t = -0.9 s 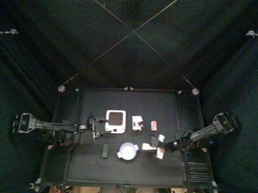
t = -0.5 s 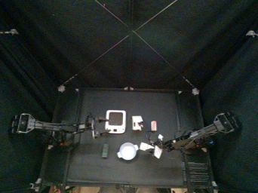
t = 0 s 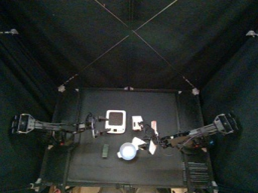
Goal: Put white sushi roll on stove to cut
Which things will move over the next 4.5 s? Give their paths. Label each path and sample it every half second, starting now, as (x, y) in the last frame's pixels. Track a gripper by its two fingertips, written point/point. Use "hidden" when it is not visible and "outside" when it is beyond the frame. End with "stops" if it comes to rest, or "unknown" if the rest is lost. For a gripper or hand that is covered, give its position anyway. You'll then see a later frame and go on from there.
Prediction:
white sushi roll: (136, 142) (125, 129) (123, 124) (122, 120) (119, 119) (117, 122) (116, 123) stops
robot's left gripper: (108, 120)/(109, 129) (108, 120)/(109, 129) (106, 119)/(107, 128) (103, 118)/(105, 126) (103, 118)/(105, 126) (103, 117)/(104, 126) (101, 117)/(103, 125) stops
robot's right gripper: (139, 146)/(141, 139) (129, 135)/(132, 129) (124, 122)/(128, 118) (120, 113)/(125, 111) (116, 114)/(123, 113) (117, 116)/(124, 116) (115, 119)/(123, 118) (114, 118)/(122, 118) (115, 119)/(123, 119) (112, 120)/(120, 119)

